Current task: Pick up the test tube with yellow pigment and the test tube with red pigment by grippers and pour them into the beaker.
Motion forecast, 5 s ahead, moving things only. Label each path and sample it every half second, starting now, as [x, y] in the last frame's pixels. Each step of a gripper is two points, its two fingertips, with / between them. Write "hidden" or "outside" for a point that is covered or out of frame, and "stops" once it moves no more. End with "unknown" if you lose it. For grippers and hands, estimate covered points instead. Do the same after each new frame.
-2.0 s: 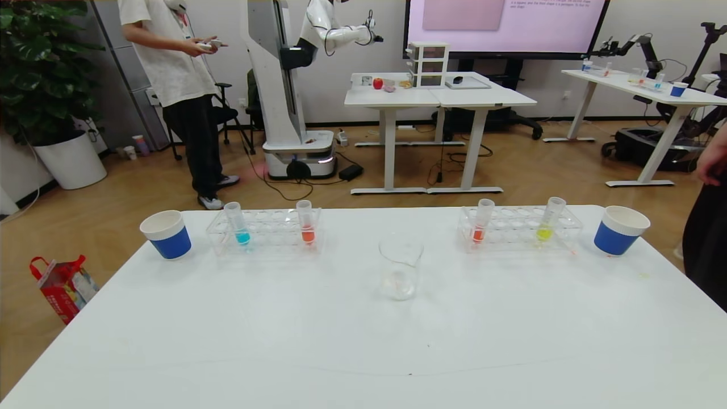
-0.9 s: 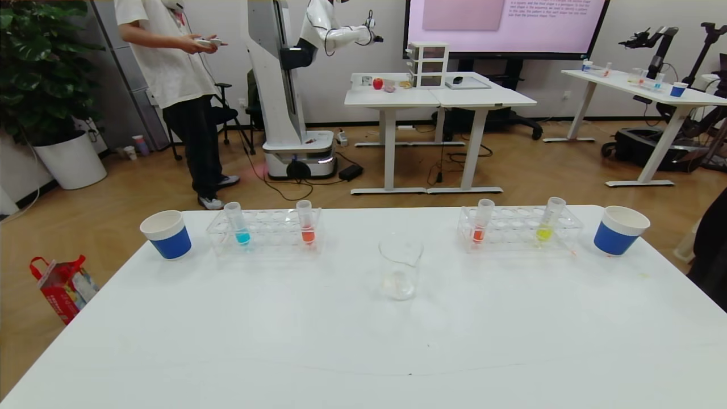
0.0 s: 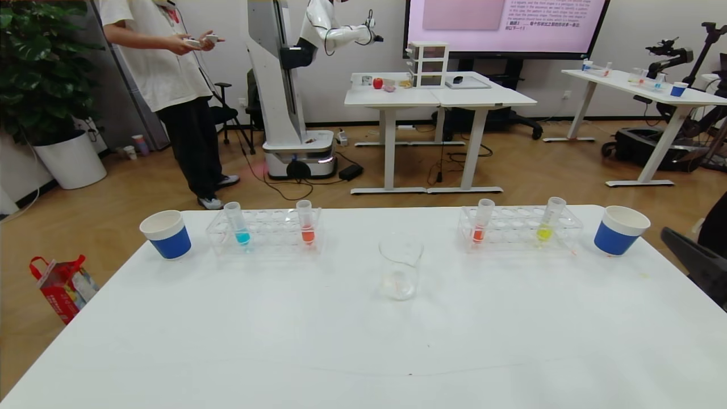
test tube with yellow pigment: [551, 219] [551, 219] [551, 219] [551, 219] [551, 219] [551, 219] [548, 203] [544, 182] [533, 164] [475, 169] [430, 178]
robot's right gripper: [669, 224]/outside [579, 202]/[638, 200] [551, 214]/[601, 213] [539, 210]/[584, 208] [534, 199]/[577, 197] [549, 197]/[557, 197] [553, 190]/[564, 190] [559, 160]/[571, 159] [527, 133]/[539, 131] [448, 129]/[460, 120] [410, 168]/[419, 154]

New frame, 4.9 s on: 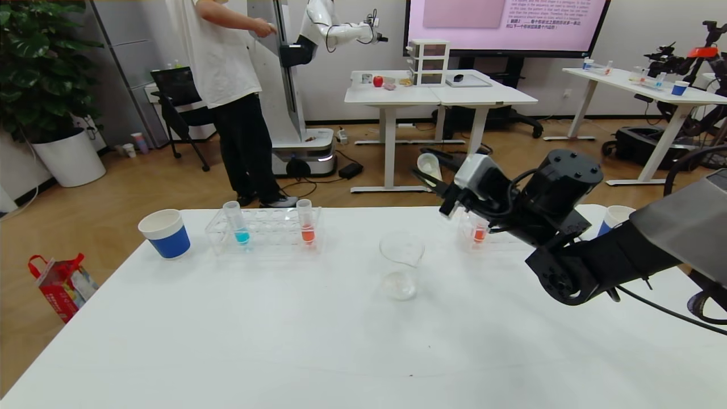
test tube with yellow pigment: [432, 173] [427, 190] [421, 198] [416, 200] [419, 199] [420, 197] [418, 195] [415, 191] [427, 172] [455, 159] [477, 172]
robot's right gripper: [415, 159]/[424, 146] [407, 185]/[414, 171] [405, 196]/[411, 181] [398, 203]/[402, 190] [401, 206]/[404, 194] [402, 203]/[405, 193] [398, 204]/[401, 194] [398, 202]/[401, 193] [399, 174]/[405, 160] [445, 129]/[458, 122] [464, 149]/[476, 147]

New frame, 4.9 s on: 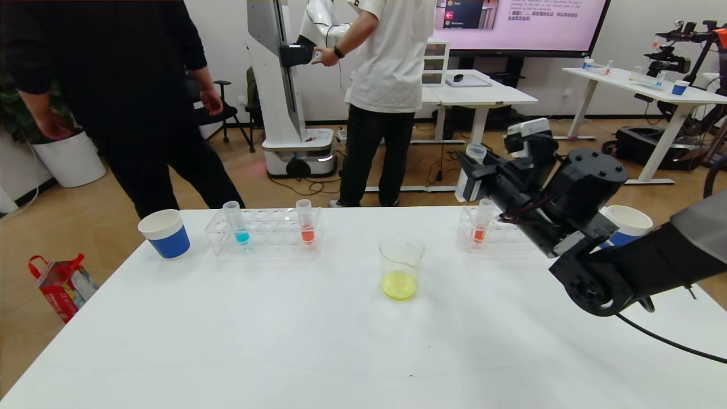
test tube with yellow pigment: [470, 173] [522, 171] [591, 167] [630, 172] [632, 185] [628, 197] [624, 210] [618, 221] stops
robot's right gripper: [461, 145]/[474, 143] [498, 146]/[511, 145] [592, 136]/[606, 136] [628, 145]/[642, 146] [632, 158]/[646, 159] [629, 171]/[642, 173] [626, 177]/[640, 178] [604, 176]/[654, 181] [578, 161]/[627, 163] [535, 133]/[584, 132] [556, 114]/[611, 112]

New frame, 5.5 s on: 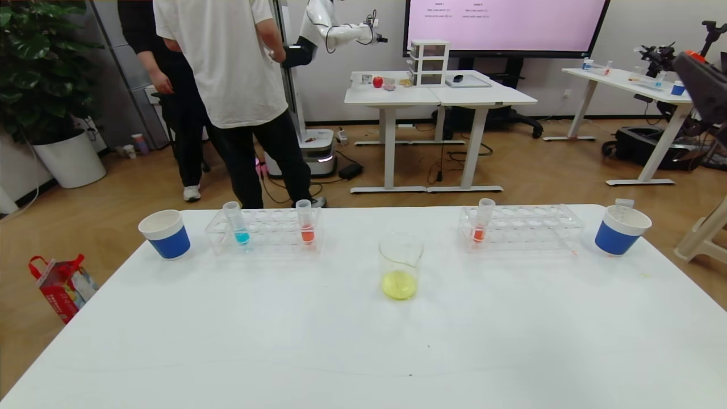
robot's left gripper: outside outside outside outside outside outside outside [16, 250]/[104, 258] [163, 201]/[228, 201] [253, 213]/[306, 211] [271, 215]/[320, 213]
robot's right gripper: [712, 45]/outside outside outside outside outside stops

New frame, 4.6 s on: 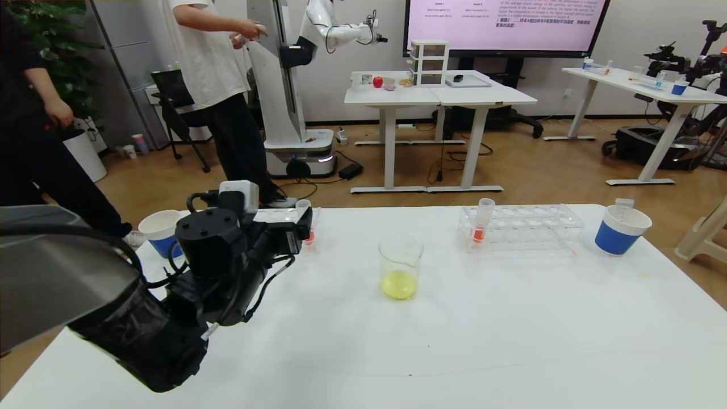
test tube with red pigment: [306, 223] [306, 223] [306, 223] [306, 223] [304, 222] [301, 207] [307, 190] [341, 186] [371, 190] [381, 197] [385, 201]
robot's left gripper: [260, 215]/[312, 213] [274, 212]/[322, 210] [280, 210]/[324, 208] [281, 211]/[325, 208] [298, 208]/[310, 208] [297, 192]/[309, 192] [301, 175]/[313, 176] [353, 167]/[364, 174] [384, 175]/[392, 188] [400, 187]/[404, 203] [396, 196]/[398, 210]

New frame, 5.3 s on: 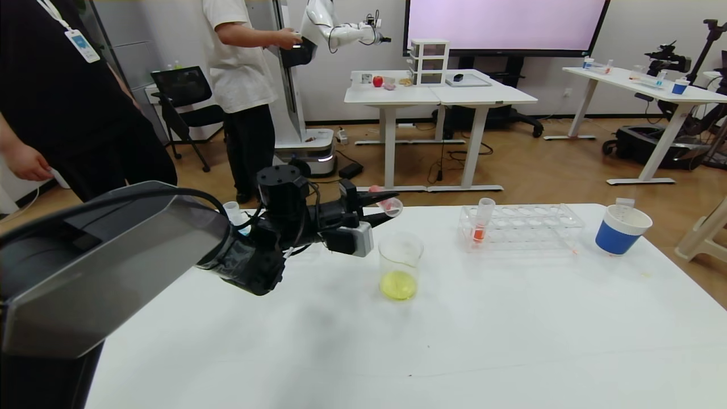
test tube with red pigment: [385, 201] [386, 202] [387, 205] [386, 207] [385, 205] [383, 199] [365, 181] [325, 160] [265, 151] [212, 160] [165, 177]
robot's left gripper: [400, 195]/[401, 209] [403, 200]/[403, 213] [404, 206]/[404, 218] [403, 210]/[401, 221] [404, 212]/[400, 222] [402, 199]/[400, 211] [375, 151]/[384, 164] [319, 145]/[333, 145] [260, 135]/[274, 133] [151, 128]/[166, 124] [128, 156]/[142, 153]

